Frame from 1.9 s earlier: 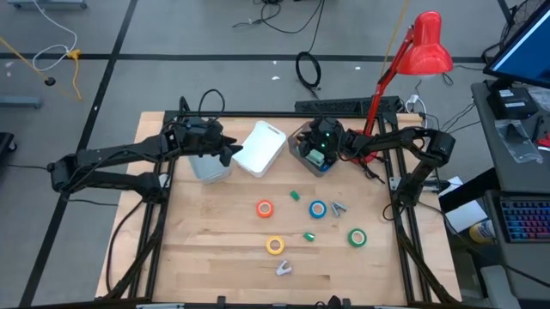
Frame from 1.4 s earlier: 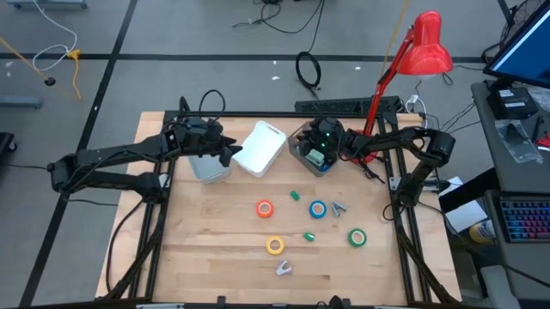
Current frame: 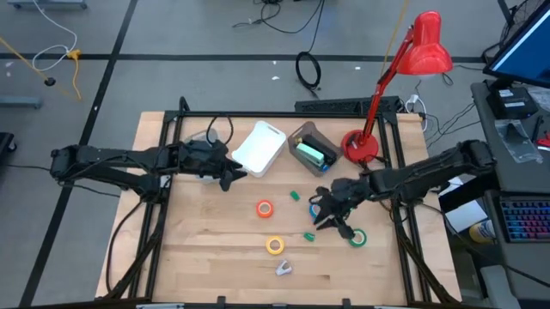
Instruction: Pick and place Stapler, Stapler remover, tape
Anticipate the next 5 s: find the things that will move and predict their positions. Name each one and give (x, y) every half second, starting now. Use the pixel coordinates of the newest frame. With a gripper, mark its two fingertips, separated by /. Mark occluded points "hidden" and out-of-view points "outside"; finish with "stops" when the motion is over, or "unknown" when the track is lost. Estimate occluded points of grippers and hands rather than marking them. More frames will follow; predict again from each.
small green stapler: (309, 237) (309, 237) (309, 237) (309, 237) (309, 237) (308, 238) (306, 231) (304, 224) (304, 206) (311, 157) (322, 156)
robot's left gripper: (243, 166)/(247, 174) (241, 170)/(245, 180) (230, 180)/(232, 191) (229, 183)/(230, 193) (229, 183)/(230, 193) (228, 183)/(229, 194) (228, 183)/(229, 194) (228, 183)/(229, 194) (228, 182)/(229, 194) (230, 182)/(230, 193) (229, 176)/(231, 186)
robot's right gripper: (316, 229)/(314, 225) (312, 241)/(310, 232) (309, 242)/(308, 234) (308, 237)/(308, 229) (308, 242)/(309, 235) (307, 242)/(309, 234) (309, 237)/(310, 233) (308, 233)/(309, 230) (301, 210)/(302, 207) (307, 150)/(309, 148) (322, 155)/(324, 153)

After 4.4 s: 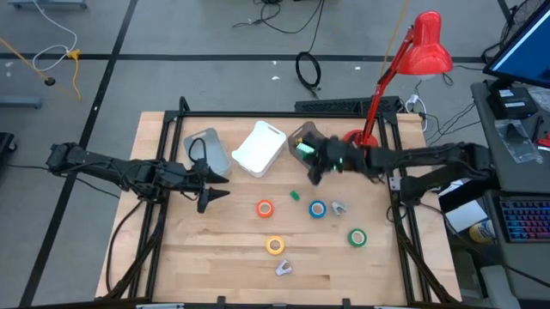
small green stapler: (308, 158) (322, 155) (323, 159) (323, 163) (323, 167) hidden hidden hidden hidden hidden hidden
robot's right gripper: (304, 158)/(306, 155) (320, 151)/(322, 150) (326, 161)/(327, 159) (327, 161)/(327, 159) (326, 165)/(327, 159) (322, 159)/(323, 153) (305, 180)/(306, 174) (290, 193)/(291, 187) (288, 194)/(291, 189) (285, 192)/(287, 188) (283, 192)/(286, 188)

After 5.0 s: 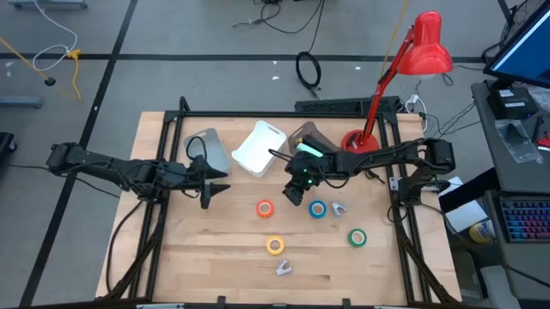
robot's right gripper: (283, 192)/(286, 188) (280, 202)/(281, 197) (284, 196)/(287, 191) (291, 198)/(295, 193) (289, 196)/(292, 192) (290, 194)/(294, 189) (290, 195)/(294, 190) (290, 195)/(294, 190) (287, 197)/(294, 187) (295, 197)/(301, 189) (292, 197)/(298, 189)

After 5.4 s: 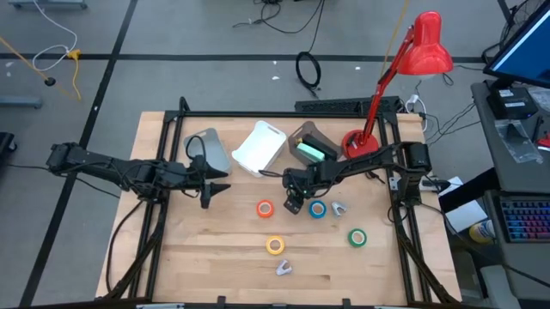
small green stapler: hidden hidden hidden (299, 157) (316, 155) (320, 158) (321, 163) (321, 165) hidden hidden hidden
robot's right gripper: (292, 202)/(298, 194) (293, 200)/(297, 195) (288, 199)/(289, 196) (299, 149)/(302, 146) (310, 141)/(313, 138) (326, 153)/(327, 149) (330, 159)/(331, 155) (328, 163)/(327, 158) (328, 163)/(327, 157) (328, 156)/(328, 149) (327, 167)/(328, 159)

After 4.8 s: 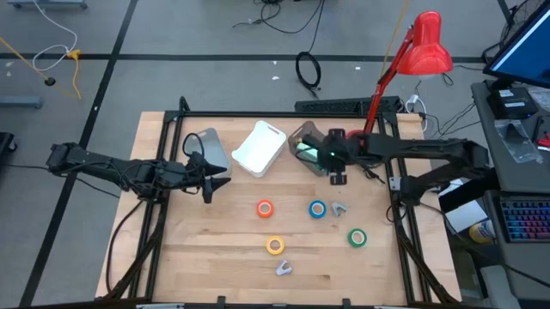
light blue staple remover: (339, 209) (339, 209) (339, 209) (339, 209) (339, 209) (339, 209) (339, 209) (338, 208) (330, 202) (308, 190) (285, 177)
robot's left gripper: (227, 170)/(231, 179) (227, 170)/(231, 179) (227, 170)/(231, 179) (227, 170)/(231, 179) (227, 170)/(231, 179) (227, 170)/(231, 179) (227, 170)/(231, 179) (227, 170)/(231, 179) (228, 169)/(232, 178) (229, 168)/(233, 176) (243, 176)/(244, 185)
robot's right gripper: (325, 162)/(325, 154) (336, 185)/(339, 179) (349, 196)/(353, 191) (344, 204)/(348, 199) (343, 208)/(347, 203) (341, 207)/(345, 203) (343, 206)/(345, 205) (344, 205)/(344, 205) (342, 202)/(342, 202) (313, 186)/(313, 186) (291, 176)/(291, 176)

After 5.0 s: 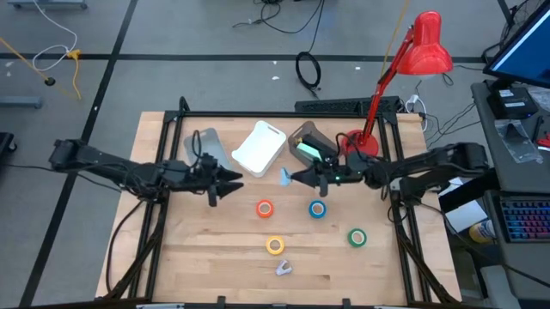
light blue staple remover: (285, 177) (273, 175) (271, 175) (271, 175) (271, 174) (271, 175) (269, 174) (266, 165) (248, 157) (221, 153) (215, 155)
robot's left gripper: (243, 176)/(244, 185) (259, 181)/(258, 189) (268, 178)/(267, 186) (268, 178)/(267, 186) (268, 178)/(268, 181) (268, 181)/(268, 181) (268, 182)/(268, 182) (268, 174)/(268, 174) (247, 161)/(247, 161) (221, 154)/(221, 154) (213, 152)/(213, 152)
robot's right gripper: (291, 176)/(291, 176) (277, 172)/(277, 172) (276, 173)/(276, 173) (276, 172)/(276, 172) (276, 172)/(276, 172) (276, 172)/(276, 172) (276, 175)/(276, 172) (281, 190)/(278, 186) (285, 195)/(282, 192) (286, 180)/(284, 177) (303, 160)/(303, 154)

